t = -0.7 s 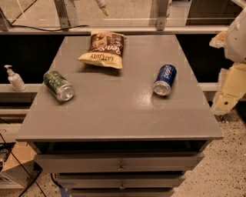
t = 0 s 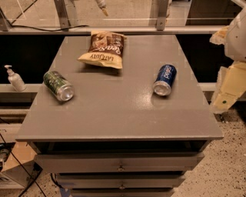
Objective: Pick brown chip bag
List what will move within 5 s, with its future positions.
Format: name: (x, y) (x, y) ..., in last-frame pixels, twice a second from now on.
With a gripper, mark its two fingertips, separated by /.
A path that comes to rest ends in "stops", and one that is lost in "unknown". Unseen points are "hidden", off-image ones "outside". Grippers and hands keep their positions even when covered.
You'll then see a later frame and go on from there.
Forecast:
robot gripper: (215, 111)/(211, 40) (191, 102)/(185, 32) (183, 100)/(177, 30) (175, 97)/(172, 30) (154, 86)/(156, 26) (135, 76)/(141, 24) (121, 72)/(129, 28) (108, 70)/(118, 32) (98, 70)/(110, 37) (96, 69)/(105, 44) (96, 64)/(102, 53)

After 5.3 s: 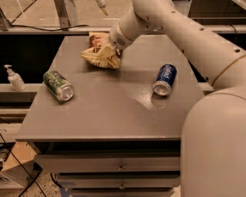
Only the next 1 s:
brown chip bag: (103, 51) (106, 40) (114, 18)
robot gripper: (99, 56)/(102, 52) (104, 37)/(106, 33) (111, 11)/(113, 7)

